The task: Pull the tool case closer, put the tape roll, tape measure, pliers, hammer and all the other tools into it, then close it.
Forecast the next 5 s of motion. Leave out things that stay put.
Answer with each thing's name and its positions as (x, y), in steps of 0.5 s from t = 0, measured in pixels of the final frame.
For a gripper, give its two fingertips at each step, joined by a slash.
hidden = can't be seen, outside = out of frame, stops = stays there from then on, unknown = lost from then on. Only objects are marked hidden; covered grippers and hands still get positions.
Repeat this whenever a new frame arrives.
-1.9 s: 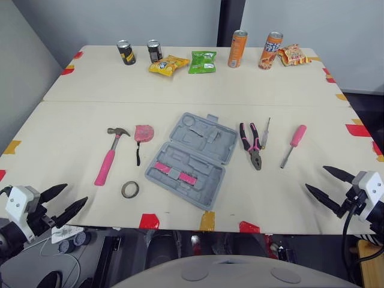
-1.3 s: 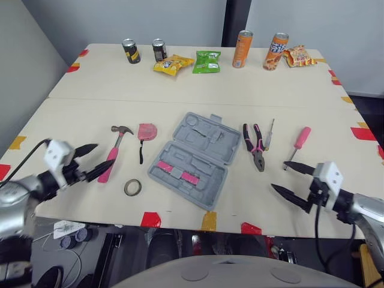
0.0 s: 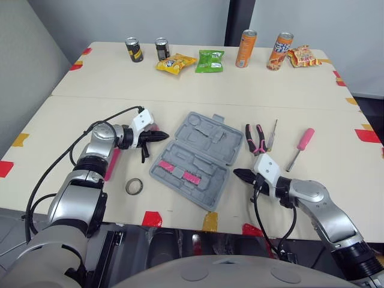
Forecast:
grey plastic tool case: (196, 161) (197, 160) (198, 161) (202, 165) (206, 182) (209, 193) (208, 196) (208, 200) stops
left gripper: (169, 134)/(169, 136) (173, 136)/(174, 138) (177, 139)/(178, 140) (178, 149)/(178, 151) (178, 166)/(178, 168) (177, 179)/(178, 181) (177, 183)/(177, 185) (176, 188)/(176, 190) (167, 185)/(167, 186) (115, 173)/(121, 176) (45, 178)/(65, 183)
right gripper: (234, 170)/(233, 172) (230, 166)/(230, 168) (228, 164)/(228, 165) (234, 167)/(233, 169) (239, 179)/(238, 181) (242, 188)/(241, 190) (242, 192)/(241, 194) (242, 195)/(242, 197) (256, 194)/(255, 196) (295, 184)/(294, 186) (346, 173)/(338, 178)

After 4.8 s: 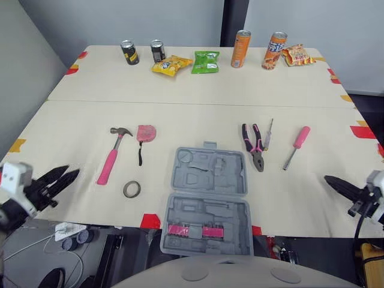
black tape roll: (132, 189) (132, 189) (132, 189) (132, 189) (132, 188) (131, 189) (130, 189) hidden hidden hidden (179, 152)
left gripper: (69, 166)/(80, 170) (33, 185)/(57, 188) (41, 183)/(64, 190) (67, 175)/(84, 192) (105, 173)/(108, 204) (122, 182)/(115, 222) (126, 182)/(117, 225) (133, 184)/(126, 213) (139, 177)/(136, 190) (155, 155)/(152, 169) (182, 145)/(179, 159)
right gripper: (325, 176)/(325, 178) (360, 169)/(343, 177) (357, 159)/(338, 171) (324, 155)/(312, 176) (276, 157)/(279, 191) (267, 156)/(275, 193) (268, 155)/(276, 192) (269, 155)/(277, 191) (270, 154)/(277, 190) (271, 152)/(277, 189) (272, 151)/(278, 187)

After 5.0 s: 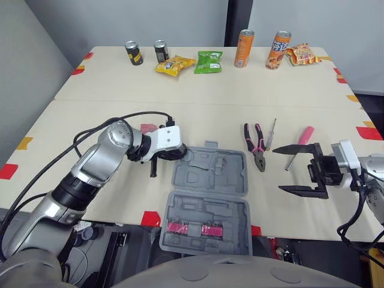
black tape roll: (179, 152) (189, 154) (190, 155) (192, 155) (193, 156) (193, 156) (193, 156) (194, 156) (194, 156) (192, 157) (188, 157)
pink tape measure: (149, 132) hidden (157, 131) (158, 130) hidden hidden (158, 130) (158, 130) (158, 130) (156, 131) (151, 132)
left gripper: (182, 145)/(179, 159) (193, 148)/(190, 161) (193, 149)/(191, 162) (197, 147)/(194, 164) (199, 140)/(197, 162) (200, 135)/(200, 150) (200, 142)/(202, 146) (201, 149)/(202, 154) (202, 150)/(202, 155) (189, 143)/(190, 148) (121, 144)/(128, 148)
right gripper: (272, 151)/(278, 187) (275, 149)/(281, 185) (277, 149)/(282, 184) (278, 149)/(282, 184) (276, 149)/(280, 183) (275, 149)/(278, 184) (276, 151)/(278, 185) (277, 148)/(278, 182) (280, 149)/(280, 182) (288, 147)/(283, 176) (321, 154)/(306, 172)

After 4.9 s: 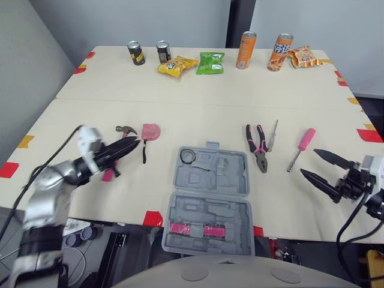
pink tape measure: (151, 132) (151, 133) (151, 133) (151, 133) (151, 132) (153, 132) (151, 140) (147, 159) (144, 173) (142, 178) (141, 179)
left gripper: (137, 137)/(140, 140) (53, 174)/(76, 178) (69, 165)/(91, 171) (110, 150)/(130, 159) (137, 144)/(159, 148) (143, 142)/(156, 143) (147, 152)/(150, 153) (143, 175)/(146, 175) (140, 189)/(143, 190) (133, 193)/(141, 198) (128, 185)/(142, 199)
right gripper: (314, 150)/(300, 169) (350, 172)/(330, 184) (346, 166)/(327, 180) (316, 150)/(304, 174) (289, 142)/(283, 174) (286, 141)/(280, 173) (287, 141)/(281, 172) (287, 146)/(283, 179) (284, 153)/(285, 188) (282, 153)/(282, 188) (280, 151)/(280, 187)

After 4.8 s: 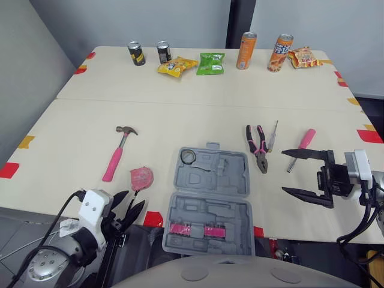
pink tape measure: (142, 179) (139, 180) (138, 181) (138, 181) (150, 174) (179, 155) (216, 139) (230, 135) (235, 141) (255, 163) (275, 184)
left gripper: (128, 191)/(145, 200) (128, 175)/(138, 197) (130, 167)/(136, 195) (134, 169)/(139, 195) (148, 163)/(152, 188) (177, 144)/(180, 169) (214, 127)/(215, 152) (228, 124)/(228, 149) (226, 127)/(226, 154) (207, 139)/(203, 170) (187, 151)/(180, 187)
right gripper: (281, 152)/(281, 188) (278, 150)/(279, 185) (277, 148)/(277, 183) (277, 147)/(277, 183) (274, 145)/(273, 178) (266, 139)/(262, 165) (251, 133)/(245, 151) (235, 141)/(229, 144) (236, 143)/(233, 140) (256, 164)/(253, 161) (275, 185)/(273, 182)

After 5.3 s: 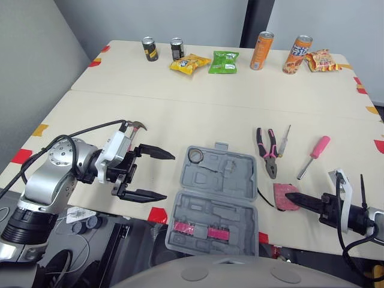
black tape roll: (196, 156) (193, 156) (191, 157) (191, 157) (191, 157) (190, 157) stops
pink tape measure: (287, 197) (285, 204) (282, 212) (284, 213) (286, 212) (281, 209) (275, 205) (272, 203) (270, 203) (268, 203) (266, 203)
left gripper: (175, 158)/(167, 197) (174, 161)/(165, 201) (174, 164)/(163, 205) (174, 164)/(163, 206) (174, 163)/(163, 205) (171, 163)/(158, 206) (168, 164)/(153, 208) stops
right gripper: (287, 198)/(285, 195) (284, 205)/(283, 202) (282, 212)/(281, 209) (294, 204)/(291, 215) (309, 193)/(305, 221) (297, 193)/(296, 218) (285, 193)/(287, 216) (276, 192)/(280, 215) (271, 189)/(277, 216) (265, 187)/(275, 217) (262, 185)/(273, 218)

